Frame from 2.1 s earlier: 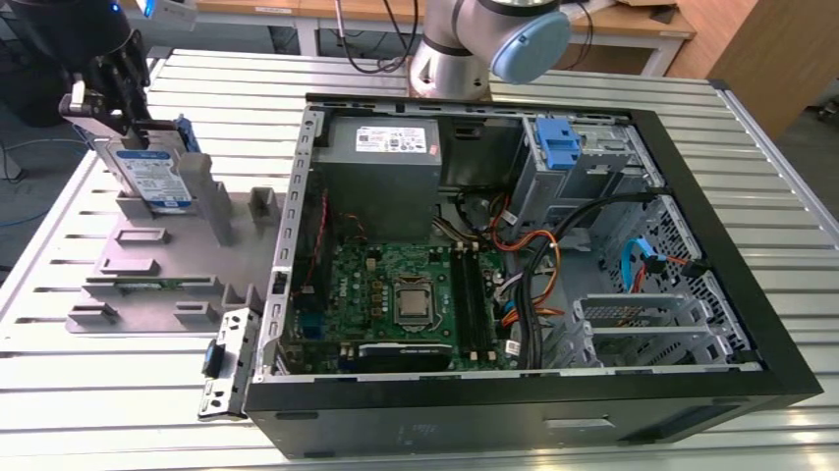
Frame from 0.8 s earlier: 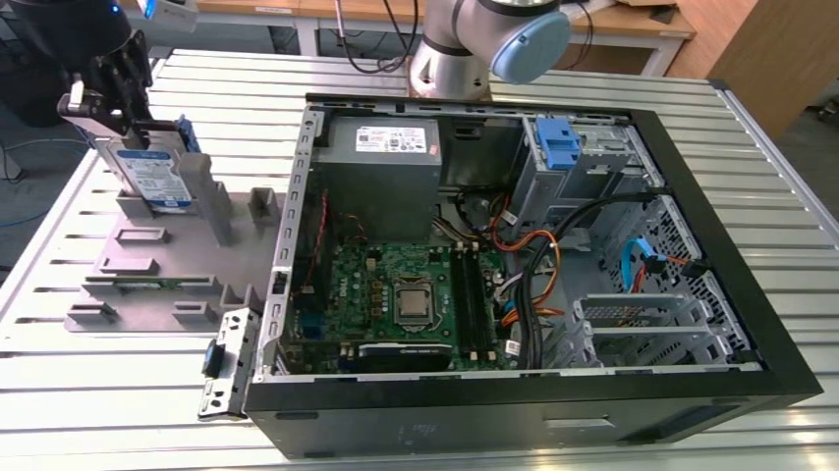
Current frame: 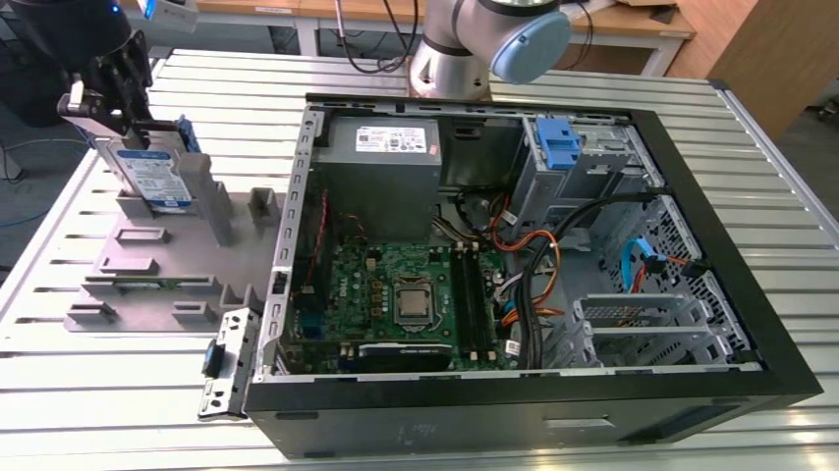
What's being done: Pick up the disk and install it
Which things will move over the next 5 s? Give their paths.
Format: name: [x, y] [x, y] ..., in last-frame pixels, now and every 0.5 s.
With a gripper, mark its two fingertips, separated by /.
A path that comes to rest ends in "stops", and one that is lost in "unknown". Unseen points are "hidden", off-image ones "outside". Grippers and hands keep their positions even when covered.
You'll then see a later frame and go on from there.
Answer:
hard disk in blue caddy: [152, 166] [150, 161] [148, 157] [145, 152] [143, 147] [140, 143] [137, 138] [134, 134] stops
black two-finger gripper: [135, 148]/[140, 136] [132, 143]/[138, 131] [130, 137]/[135, 126] [127, 132]/[132, 120] [124, 127]/[129, 115] [121, 121]/[126, 110] [117, 116]/[123, 104] [114, 111]/[119, 99] stops

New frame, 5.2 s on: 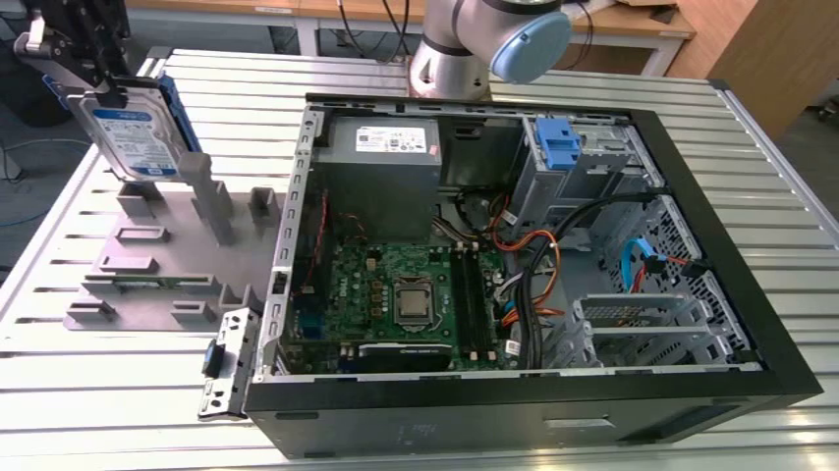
hard disk in blue caddy: [131, 130] [128, 125] [123, 116] [117, 105] [112, 95] [107, 85] [103, 78] [102, 76] [101, 75] stops
black two-finger gripper: [111, 106]/[117, 94] [108, 100]/[113, 89] [101, 89]/[107, 78] [92, 73]/[98, 63] [85, 62]/[92, 51] [79, 50]/[85, 40] [74, 42]/[81, 32] [73, 41]/[80, 30] stops

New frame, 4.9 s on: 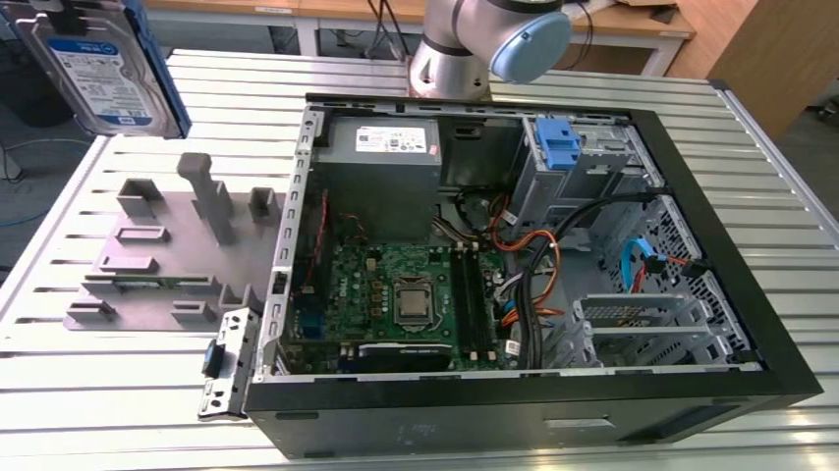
hard disk in blue caddy: [100, 72] [94, 60] [88, 48] [82, 36] [78, 28] [73, 20] [69, 13] [68, 11] [66, 9] stops

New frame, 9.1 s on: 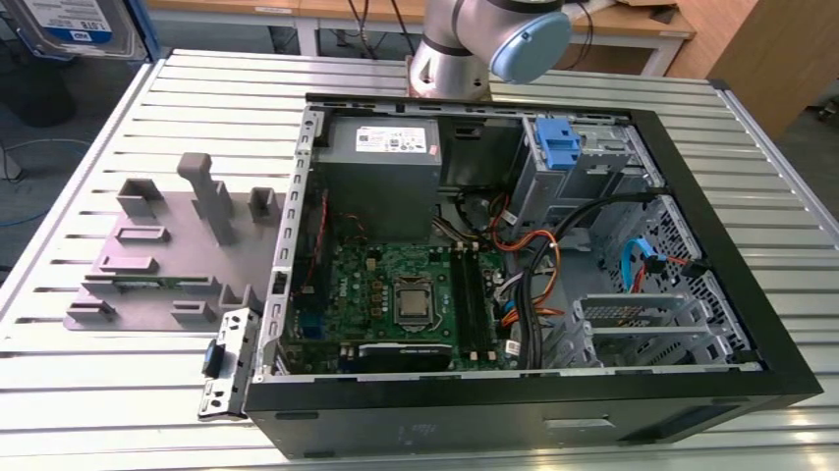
hard disk in blue caddy: [56, 0] [67, 0] [78, 0] [88, 0] [104, 0] [120, 0] [137, 0] [153, 1] [169, 1] [181, 2] [193, 2]

